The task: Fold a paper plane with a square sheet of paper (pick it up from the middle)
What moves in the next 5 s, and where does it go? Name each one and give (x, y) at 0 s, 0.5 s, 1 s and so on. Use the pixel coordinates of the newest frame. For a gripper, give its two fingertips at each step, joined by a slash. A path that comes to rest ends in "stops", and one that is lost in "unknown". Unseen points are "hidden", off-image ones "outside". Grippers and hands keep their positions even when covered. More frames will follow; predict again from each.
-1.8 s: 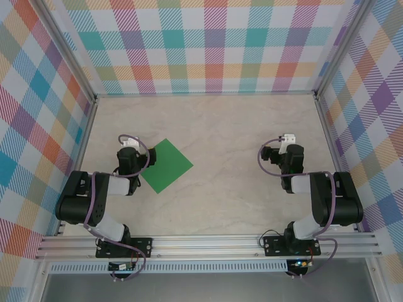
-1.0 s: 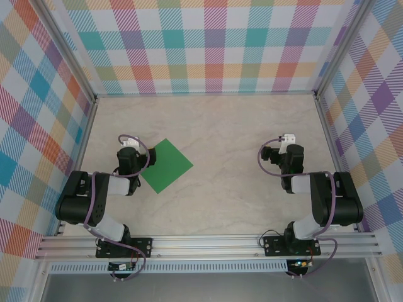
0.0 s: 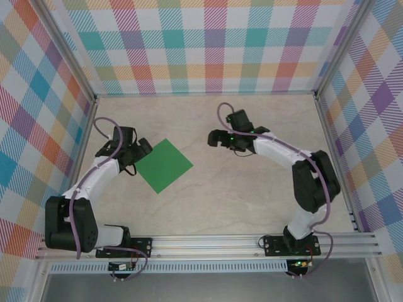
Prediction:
green paper sheet: (162, 165) (162, 165) (169, 165) (201, 162) (214, 160) (223, 171) (225, 174) stops
robot's left gripper: (126, 160)/(145, 148) (118, 169)/(136, 155) (117, 170)/(136, 156) (119, 172)/(138, 158) (122, 174)/(140, 159) (126, 175)/(144, 161) (131, 176)/(149, 162) (133, 178)/(150, 164) stops
robot's right gripper: (211, 141)/(231, 144) (162, 160)/(179, 159) (166, 166)/(183, 163) (214, 160)/(232, 158) (197, 150)/(215, 149) (213, 163)/(231, 164) (218, 170)/(239, 171) (216, 174)/(237, 177) (217, 175)/(236, 178) (219, 176)/(235, 178) (216, 169)/(237, 171)

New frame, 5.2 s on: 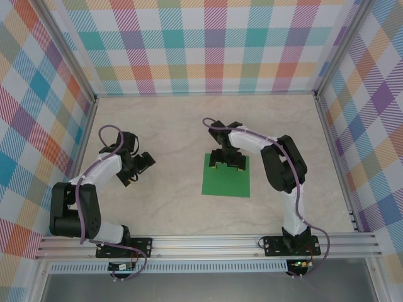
green paper sheet: (226, 176) (226, 176) (216, 179) (199, 176) (203, 179) (204, 179) (204, 179) (204, 179) (208, 181) stops
robot's left gripper: (133, 179)/(150, 165) (133, 179)/(150, 165) (143, 181)/(159, 167) (157, 181)/(169, 169) (177, 183)/(187, 174) (189, 183)/(197, 176) (187, 180)/(195, 174) (179, 179)/(189, 173) (180, 179)/(189, 173) (185, 178)/(192, 173) (188, 179)/(193, 175)
robot's right gripper: (217, 167)/(237, 169) (218, 167)/(236, 169) (216, 168)/(221, 170) (196, 162)/(200, 164) (203, 171)/(214, 173) (205, 170)/(217, 173) (205, 171)/(221, 176) (201, 182)/(216, 185) (206, 183)/(220, 186) (209, 185)/(220, 186) (210, 184)/(221, 187)

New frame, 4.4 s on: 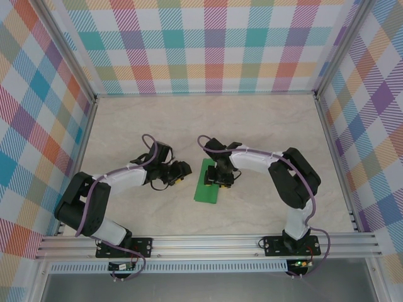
robot's left gripper: (183, 178)/(191, 173) (188, 179)/(194, 176) (188, 178)/(194, 175) (189, 179)/(194, 176) (192, 178)/(196, 176) (198, 176)/(201, 175) (202, 178)/(204, 178) stops
robot's right gripper: (209, 185)/(220, 186) (210, 184)/(221, 187) (210, 186)/(221, 188) (210, 186)/(221, 189) (209, 186)/(222, 189) (210, 186)/(222, 189) (210, 187)/(222, 189) (210, 187)/(222, 190) (210, 187)/(222, 190) (216, 183)/(229, 186) (211, 178)/(211, 178)

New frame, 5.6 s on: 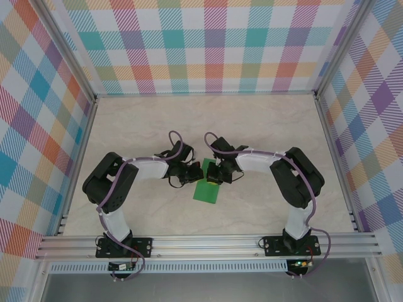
robot's right gripper: (209, 182)/(209, 182) (214, 184)/(214, 184) (225, 185)/(225, 185) (210, 179)/(210, 179) (228, 180)/(228, 180) (212, 173)/(212, 173) (215, 172)/(215, 172) (221, 167)/(221, 167) (216, 171)/(216, 171) (232, 152)/(232, 152) (220, 161)/(220, 161)

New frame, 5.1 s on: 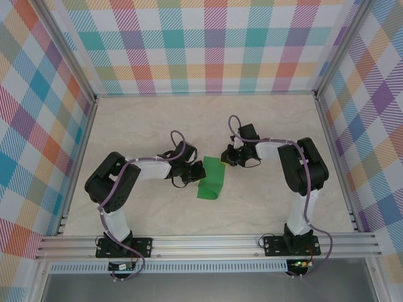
robot's left gripper: (203, 180)/(203, 180) (203, 180)/(203, 180) (203, 180)/(203, 180) (203, 180)/(203, 180) (203, 180)/(203, 180) (203, 180)/(203, 180) (203, 180)/(203, 180) (203, 180)/(203, 180) (203, 178)/(203, 178) (194, 177)/(194, 177) (190, 187)/(190, 187)
robot's right gripper: (221, 161)/(221, 161) (232, 154)/(232, 154) (215, 178)/(215, 178) (215, 187)/(215, 187) (221, 195)/(221, 195) (211, 186)/(211, 186) (215, 196)/(215, 196) (222, 194)/(222, 194) (216, 175)/(216, 175) (219, 170)/(219, 170) (225, 185)/(225, 185)

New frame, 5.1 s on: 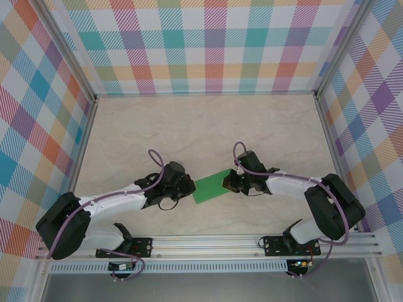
robot's left gripper: (194, 187)/(194, 187) (211, 194)/(211, 194) (213, 194)/(213, 194) (209, 195)/(209, 195) (209, 195)/(209, 195) (201, 191)/(201, 191) (205, 189)/(205, 189) (203, 191)/(203, 191) (184, 194)/(184, 194) (169, 188)/(169, 188) (151, 181)/(163, 173)
robot's right gripper: (223, 186)/(223, 186) (219, 189)/(219, 189) (217, 193)/(217, 193) (222, 191)/(222, 191) (241, 184)/(241, 184) (238, 182)/(238, 182) (217, 187)/(217, 187) (219, 188)/(219, 188) (220, 188)/(220, 188) (223, 184)/(223, 184) (191, 176)/(196, 177)

